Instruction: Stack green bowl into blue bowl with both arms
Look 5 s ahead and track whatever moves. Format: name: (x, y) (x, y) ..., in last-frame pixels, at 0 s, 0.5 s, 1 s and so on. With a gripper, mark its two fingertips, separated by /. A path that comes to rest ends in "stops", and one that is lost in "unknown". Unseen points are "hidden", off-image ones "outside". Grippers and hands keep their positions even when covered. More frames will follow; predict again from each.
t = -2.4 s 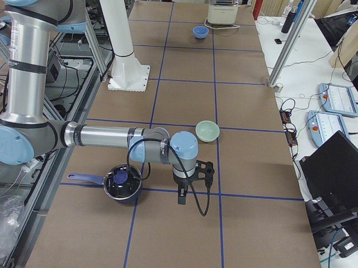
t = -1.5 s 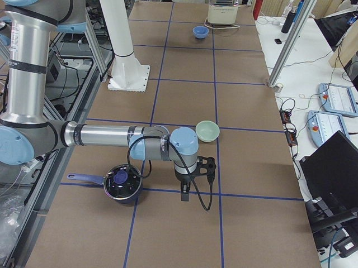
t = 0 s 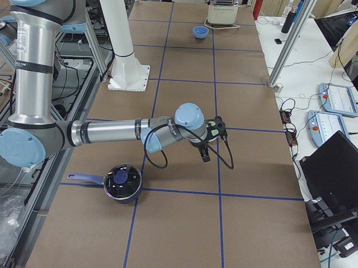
blue bowl: (201, 32) (201, 32) (201, 32) (201, 32) (202, 32) (199, 46) (195, 61) (192, 73) (190, 77) stops
robot's left gripper: (214, 0)/(210, 5) (208, 16)/(206, 21) (206, 24)/(204, 29) (205, 28)/(204, 29) (206, 28)/(206, 28) (205, 43)/(205, 43) (197, 62)/(197, 62) (193, 68)/(193, 68) (193, 70)/(192, 70) (195, 67)/(194, 70) (210, 38)/(208, 45)

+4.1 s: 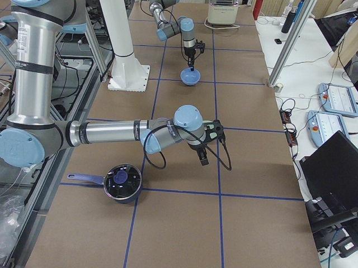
green bowl: (208, 131) (208, 131) (208, 131) (208, 131) (208, 131) (208, 131) (208, 131) (208, 131) (208, 128) (214, 106) (216, 88)
robot's left gripper: (193, 70)/(192, 71) (196, 66)/(195, 69) (212, 34)/(209, 41) (220, 4)/(216, 10) outside outside stops
robot's right gripper: (200, 142)/(205, 160) (201, 142)/(207, 160) (209, 135)/(212, 153) (215, 126)/(218, 142) (215, 123)/(218, 138) (210, 123)/(213, 137) (209, 132)/(212, 144) (208, 136)/(211, 144) (209, 139)/(209, 140) (218, 117)/(218, 118) (215, 93)/(215, 94)

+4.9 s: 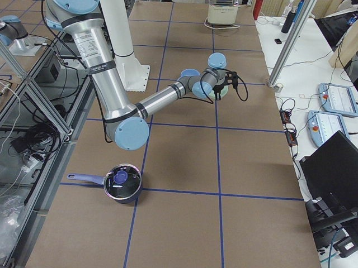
green bowl: (218, 89) (209, 83) (200, 76) (193, 72) (191, 74) (190, 74) (190, 75) hidden hidden hidden (190, 75)
robot's right gripper: (217, 97)/(217, 98) (208, 80)/(208, 81) (196, 75)/(195, 75) (191, 78)/(191, 79) (189, 80)/(189, 81) (189, 81)/(189, 81) (193, 78)/(193, 82) (213, 78)/(214, 89) (227, 105)/(231, 118) (211, 153)/(216, 171) (188, 182)/(190, 202)

